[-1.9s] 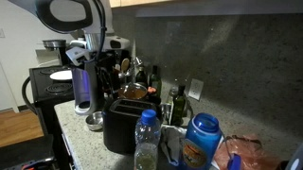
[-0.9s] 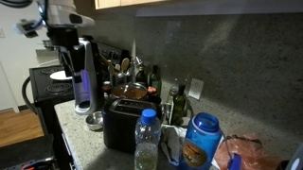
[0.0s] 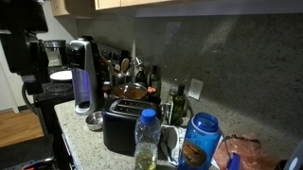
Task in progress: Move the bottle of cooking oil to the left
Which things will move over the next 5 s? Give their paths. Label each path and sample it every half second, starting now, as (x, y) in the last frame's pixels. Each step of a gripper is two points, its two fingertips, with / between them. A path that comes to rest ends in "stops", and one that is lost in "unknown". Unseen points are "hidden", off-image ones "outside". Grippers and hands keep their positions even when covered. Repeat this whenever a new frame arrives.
gripper: (38, 93)/(46, 83) (43, 98)/(49, 87) (87, 119)/(78, 104) (116, 120)/(102, 107) (123, 124)/(108, 109) (135, 137)/(109, 122) (137, 144)/(105, 135) (137, 147)/(105, 137) (154, 143)/(121, 139) (165, 140)/(133, 140) (161, 137)/(131, 139)

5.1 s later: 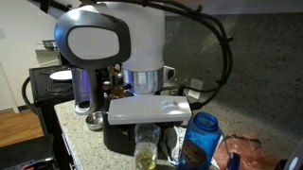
clear cooking oil bottle with blue cap: (147, 149) (145, 150) (144, 145) (146, 141) (148, 137) (151, 137) (149, 134) (133, 119) (122, 109) (111, 104) (96, 105)
gripper: (161, 137)/(132, 140) (157, 139)/(136, 142) (156, 133)/(135, 135) (156, 122)/(136, 124) (159, 117)/(138, 118) (163, 123)/(140, 121) (163, 115)/(139, 114) (147, 91)/(123, 91) (137, 83)/(114, 82) (123, 81)/(102, 80) (112, 84)/(93, 82)

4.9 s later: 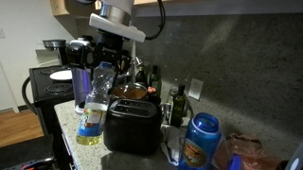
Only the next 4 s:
gripper: (113, 84)/(93, 81) (110, 85)/(92, 82) (108, 85)/(92, 84) (107, 88)/(93, 88) (103, 94)/(90, 95) (105, 94)/(93, 97) (109, 91)/(98, 94) (107, 91)/(95, 95) (110, 91)/(93, 97)

